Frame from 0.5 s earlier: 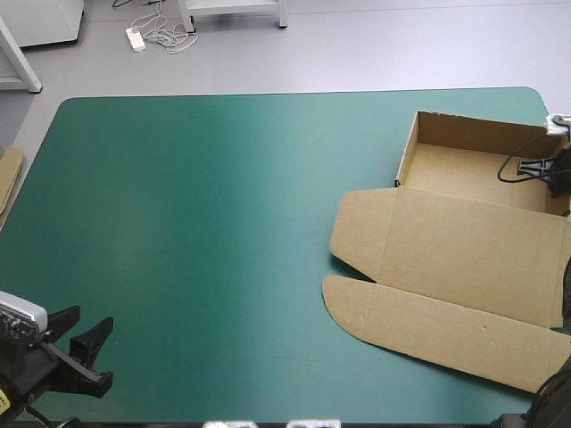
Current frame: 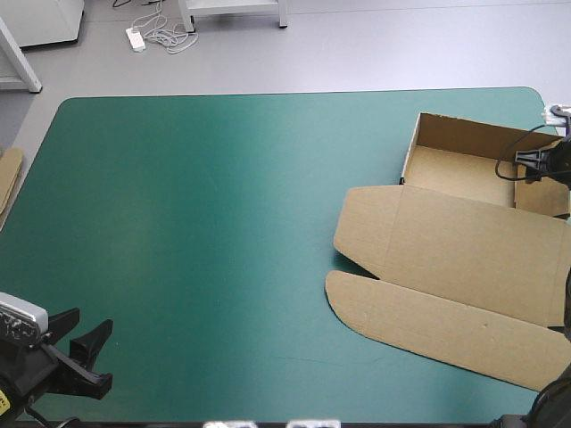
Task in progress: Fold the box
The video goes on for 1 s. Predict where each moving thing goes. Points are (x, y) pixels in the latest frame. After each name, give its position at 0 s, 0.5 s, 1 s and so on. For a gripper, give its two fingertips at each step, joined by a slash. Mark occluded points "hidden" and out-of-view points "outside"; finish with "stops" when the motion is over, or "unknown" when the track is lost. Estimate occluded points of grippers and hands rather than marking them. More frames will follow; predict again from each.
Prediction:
left gripper: (78, 311)/(111, 322) (65, 302)/(99, 313) (65, 302)/(99, 313)
right gripper: (530, 180)/(542, 167) outside (476, 249)/(517, 243)

